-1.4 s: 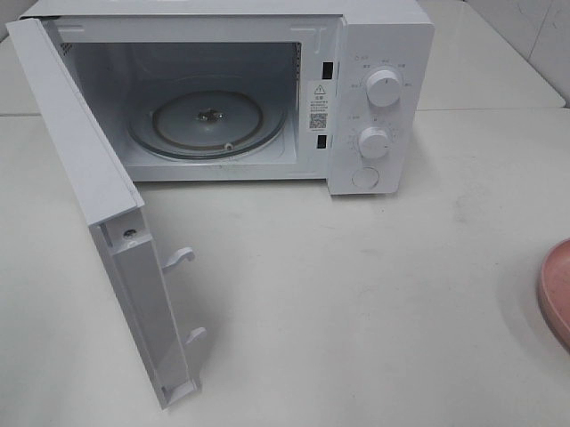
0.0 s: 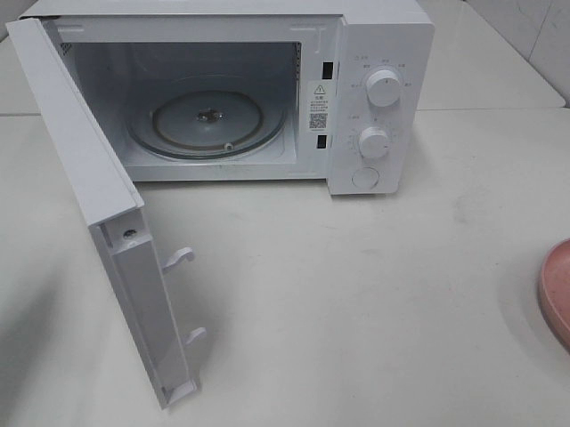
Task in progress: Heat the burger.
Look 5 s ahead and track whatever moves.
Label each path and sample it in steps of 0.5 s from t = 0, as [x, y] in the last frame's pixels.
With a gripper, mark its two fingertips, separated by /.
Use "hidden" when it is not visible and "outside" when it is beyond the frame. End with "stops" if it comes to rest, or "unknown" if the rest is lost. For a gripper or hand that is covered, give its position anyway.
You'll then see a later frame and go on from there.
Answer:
white microwave door: [103, 191] [129, 179] [153, 164] [169, 139] [185, 114] stops
black robot gripper: outside outside [117, 165]/[101, 124] [204, 145]/[177, 108] [290, 125]/[253, 93] [285, 116]/[247, 92] [263, 211]/[247, 186] [167, 302]/[151, 260] outside outside outside

